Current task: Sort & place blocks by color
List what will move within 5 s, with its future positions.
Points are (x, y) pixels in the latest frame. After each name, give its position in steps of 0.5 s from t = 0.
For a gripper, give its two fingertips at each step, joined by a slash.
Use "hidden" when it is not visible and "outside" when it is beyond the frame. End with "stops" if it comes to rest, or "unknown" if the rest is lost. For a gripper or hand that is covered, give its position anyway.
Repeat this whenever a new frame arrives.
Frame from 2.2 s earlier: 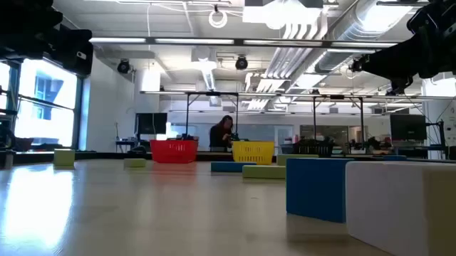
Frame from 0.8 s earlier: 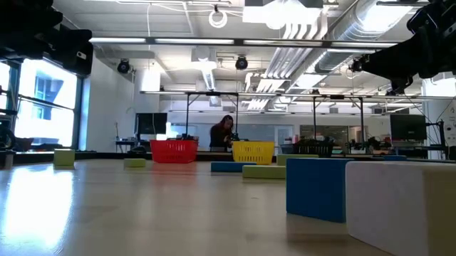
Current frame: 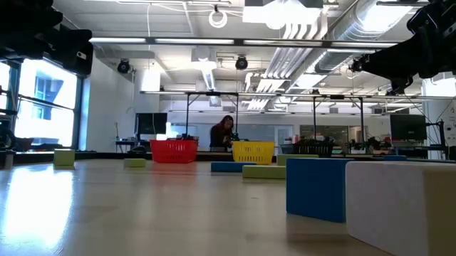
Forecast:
robot's left gripper: (88, 34)/(61, 18) (88, 34)/(61, 18) (88, 29)/(61, 12) (101, 1)/outside (123, 39)/(120, 26) (131, 67)/(136, 59) (136, 100)/(144, 94) (131, 131)/(140, 129) (134, 147)/(143, 147) (131, 158)/(140, 158) (131, 167)/(139, 169)

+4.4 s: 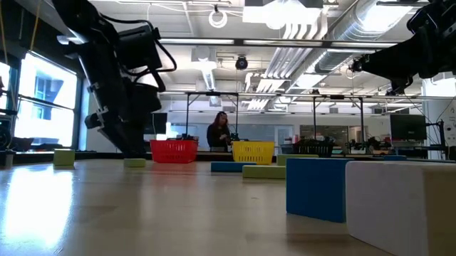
small green block: (135, 163) (135, 163) (142, 154) (157, 131) (173, 108) (177, 110) (175, 128) (173, 142) hidden hidden hidden
robot's left gripper: (131, 156)/(141, 156) (130, 166)/(139, 167) (137, 165)/(140, 167) (176, 114)/(180, 112) (179, 97)/(184, 95) (178, 119)/(182, 119) (173, 142)/(178, 142) (174, 143)/(181, 143) (175, 130)/(184, 129) (184, 100)/(191, 96) (186, 99)/(193, 95)
robot's right gripper: (368, 60)/(362, 67) (368, 60)/(362, 67) (368, 60)/(362, 67) (368, 60)/(362, 67) (368, 58)/(362, 67) (366, 47)/(361, 59) (365, 48)/(361, 60) (360, 58)/(358, 68) (358, 45)/(357, 54) (361, 44)/(363, 50) (370, 65)/(375, 70)

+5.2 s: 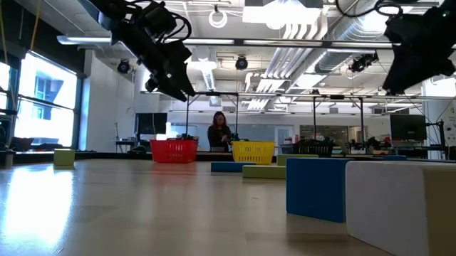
small blue block: (394, 160) (394, 160) (394, 160) (394, 160) (394, 160) (377, 150) (337, 123) (307, 104) (307, 122) (307, 133) hidden
robot's left gripper: (186, 100)/(193, 96) (186, 100)/(193, 96) (185, 101)/(192, 97) (184, 102)/(192, 98) (184, 102)/(192, 98) (181, 104)/(188, 101) (183, 105)/(189, 101) (167, 112)/(167, 107) (143, 112)/(135, 105) (104, 109)/(88, 98) (39, 101)/(7, 82)
robot's right gripper: (385, 92)/(391, 95) (390, 119)/(397, 120) (388, 140)/(399, 139) (390, 161)/(399, 156) (399, 171)/(404, 167) (383, 162)/(388, 159) (325, 120)/(331, 119) (306, 105)/(313, 105) (303, 133)/(310, 133) (303, 141)/(312, 141) (291, 132)/(303, 132)

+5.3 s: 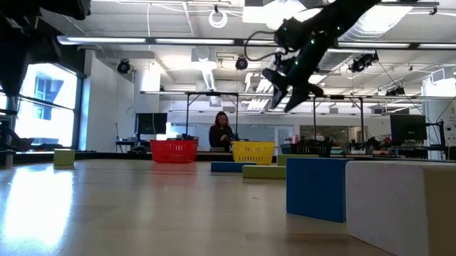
flat wooden block: hidden hidden hidden hidden hidden hidden hidden (154, 122) (220, 90) (231, 85) (241, 79)
robot's left gripper: (8, 94)/outside outside outside outside outside outside outside (156, 124)/(158, 123) (218, 91)/(222, 91) (232, 70)/(237, 70) (236, 61)/(241, 62)
robot's right gripper: (272, 109)/(283, 111) (261, 92)/(272, 96) (260, 93)/(271, 97) (260, 93)/(271, 97) (260, 93)/(271, 97) (267, 98)/(278, 101) (282, 103)/(291, 104) (274, 92)/(281, 99) (237, 61)/(246, 74) (236, 59)/(246, 73) (237, 61)/(240, 66)

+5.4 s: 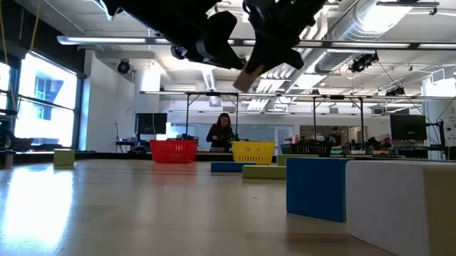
flat wooden block: (249, 75) (262, 86) (257, 108) (254, 134) (254, 140) hidden hidden hidden hidden hidden hidden
robot's left gripper: (233, 66)/(242, 67) (222, 82)/(229, 87) (200, 86)/(207, 91) (192, 84)/(198, 89) stops
robot's right gripper: (248, 75)/(250, 77) (268, 89)/(270, 89) (253, 106)/(255, 106) (250, 136)/(252, 136) (250, 134)/(255, 135) (257, 122)/(265, 123) (284, 119)/(288, 117) (319, 108)/(317, 105) (366, 89)/(360, 85) (394, 42)/(386, 45) (440, 60)/(425, 63)

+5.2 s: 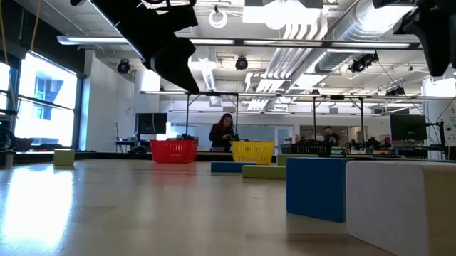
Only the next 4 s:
robot's right gripper: outside/(443, 76) outside outside outside outside outside outside outside (438, 165)/(419, 157)

